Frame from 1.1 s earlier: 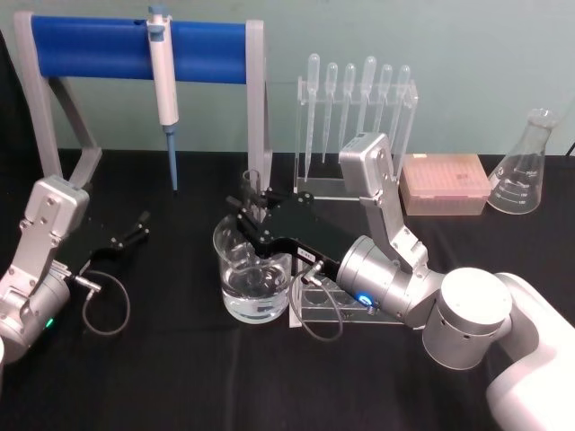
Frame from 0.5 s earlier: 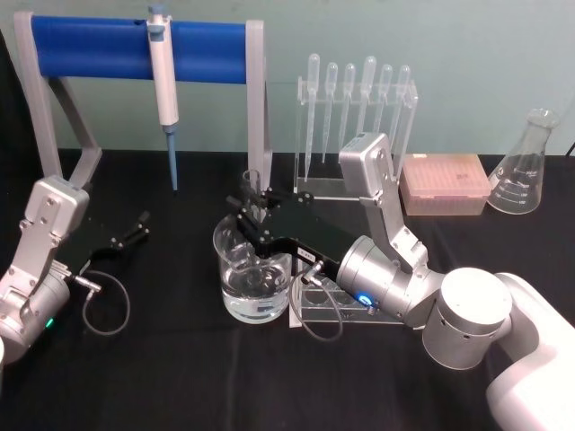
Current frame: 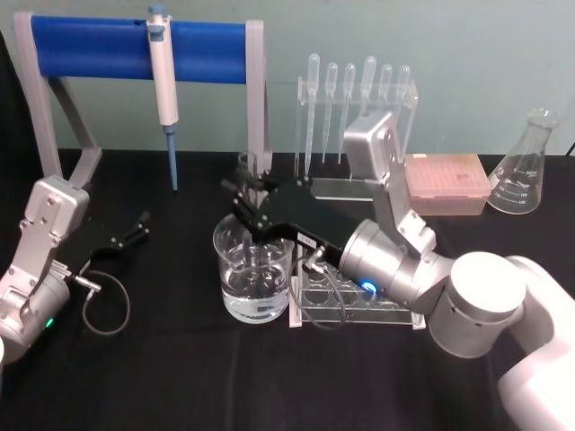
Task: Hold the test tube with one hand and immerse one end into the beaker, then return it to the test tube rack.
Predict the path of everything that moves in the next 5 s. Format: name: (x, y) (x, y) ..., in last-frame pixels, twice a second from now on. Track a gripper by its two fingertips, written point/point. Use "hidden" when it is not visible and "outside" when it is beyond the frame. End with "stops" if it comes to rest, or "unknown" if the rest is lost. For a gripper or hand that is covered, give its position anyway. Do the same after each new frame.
glass test tube: (251, 218) (268, 177) (291, 161) (322, 180) (353, 200) (356, 215) (352, 229) (350, 241) (347, 246) (344, 249) (341, 251)
robot's right gripper: (226, 189)/(236, 179) (227, 136)/(238, 125) (290, 125)/(303, 116) (340, 157)/(352, 148) (342, 174)/(354, 166) (337, 187)/(349, 179) (332, 202)/(344, 194) (331, 215)/(343, 206) (331, 225)/(342, 217) (321, 243)/(350, 221) (394, 264)/(448, 236)

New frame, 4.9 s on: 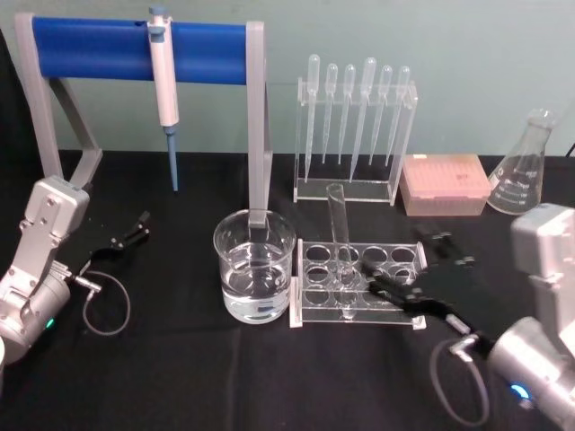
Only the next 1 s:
robot's right gripper: (366, 267)/(417, 236) (463, 248)/(521, 227) (438, 258)/(489, 228)

